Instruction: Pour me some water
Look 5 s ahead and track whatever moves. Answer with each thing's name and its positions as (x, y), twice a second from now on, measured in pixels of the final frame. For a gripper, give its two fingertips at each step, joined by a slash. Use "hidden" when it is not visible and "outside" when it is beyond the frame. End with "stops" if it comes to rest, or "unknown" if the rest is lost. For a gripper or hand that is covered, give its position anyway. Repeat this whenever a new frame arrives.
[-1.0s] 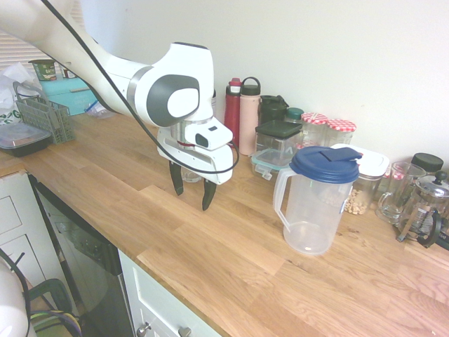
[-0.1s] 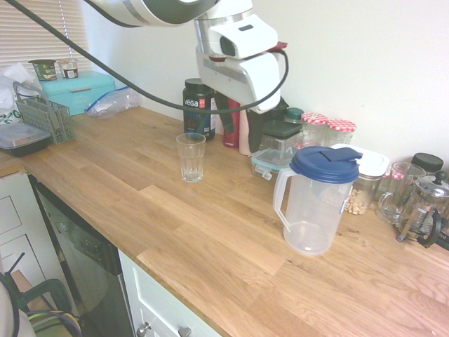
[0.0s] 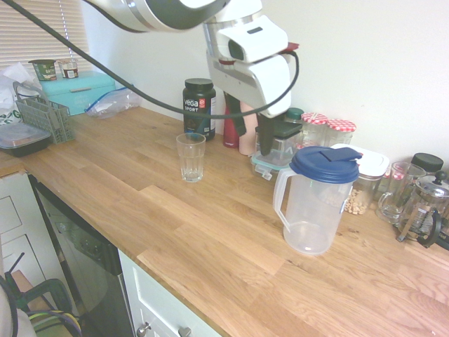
clear pitcher with blue lid: (316, 199) (316, 199) (316, 199) (317, 198) (318, 196) (319, 197) (296, 183) (248, 171) (217, 155) (205, 147) (201, 146)
gripper: (265, 149)/(243, 132) (284, 188)/(261, 168) (296, 199)/(274, 178) (297, 195)/(279, 179) (292, 193)/(284, 186) (293, 192)/(291, 189) (289, 167)/(285, 164) (229, 164)/(224, 163) (208, 136)/(204, 136) (201, 122)/(197, 122) (203, 124)/(200, 124)

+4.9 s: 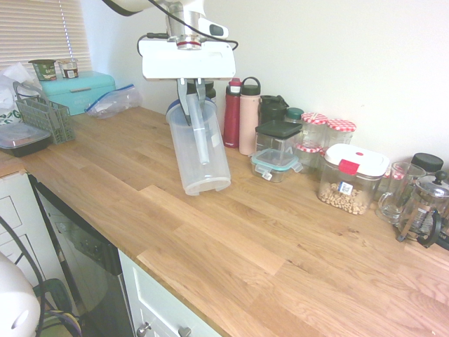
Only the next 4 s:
clear pitcher with blue lid: (199, 145) (209, 148) (214, 148) (210, 139) (220, 125) (262, 144) (305, 163) (291, 186) (288, 192)
gripper: (199, 120)/(195, 121) (210, 124)/(206, 125) (213, 122)/(209, 122) (206, 116)/(202, 116) (212, 103)/(208, 103) (258, 109)/(254, 108) (289, 153)/(285, 151) (271, 180)/(267, 178) (268, 188)/(264, 186)

